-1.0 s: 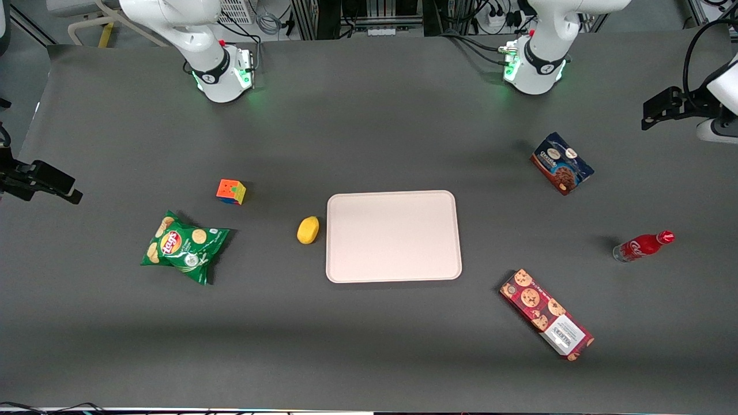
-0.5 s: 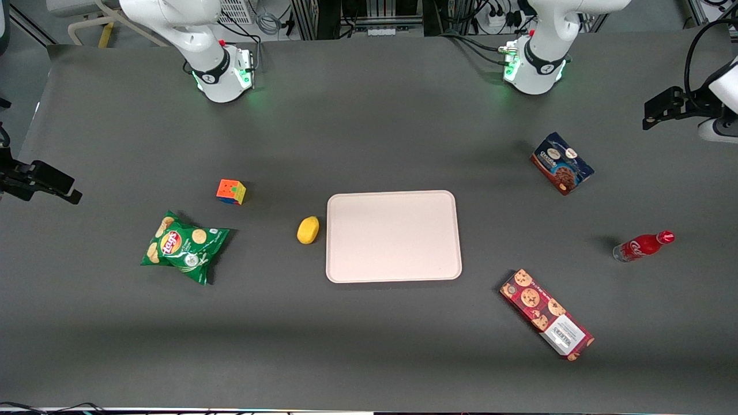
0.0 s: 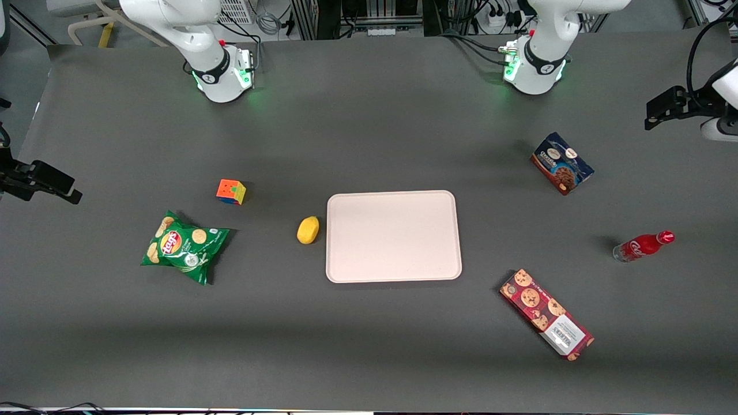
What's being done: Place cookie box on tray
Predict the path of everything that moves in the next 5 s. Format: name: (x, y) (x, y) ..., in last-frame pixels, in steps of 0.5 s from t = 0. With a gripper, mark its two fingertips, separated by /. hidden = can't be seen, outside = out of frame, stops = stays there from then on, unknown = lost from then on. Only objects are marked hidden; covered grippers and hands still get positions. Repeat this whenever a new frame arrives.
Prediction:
blue cookie box: (563, 163) (563, 163) (563, 163) (563, 163) (563, 163) (563, 163) (566, 163) (605, 164) (592, 164) (479, 197) (449, 219)
right gripper: (647, 107)/(646, 126) (650, 107)/(649, 127) (688, 76)/(684, 95) (648, 111)/(646, 121) (579, 153)/(580, 160) (560, 157)/(566, 167) (562, 157)/(567, 166) (600, 154)/(606, 165) (586, 151)/(592, 164) (473, 193)/(480, 199) (442, 216)/(455, 217)

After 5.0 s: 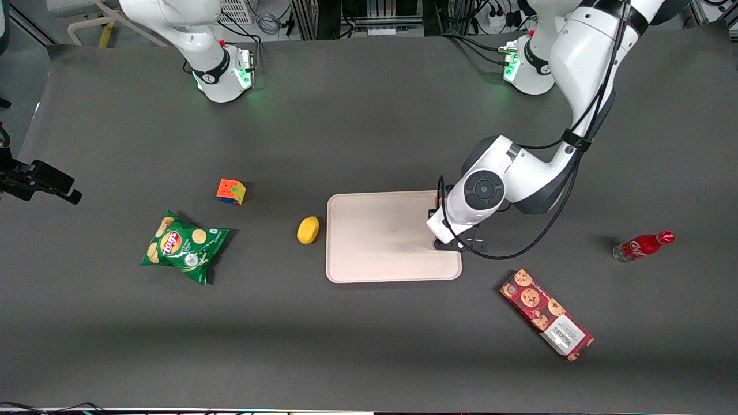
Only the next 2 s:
right gripper: (442, 216)/(455, 217) (441, 216)/(458, 217) (472, 210)/(476, 220) (603, 125)/(607, 143) (624, 114)/(625, 133)

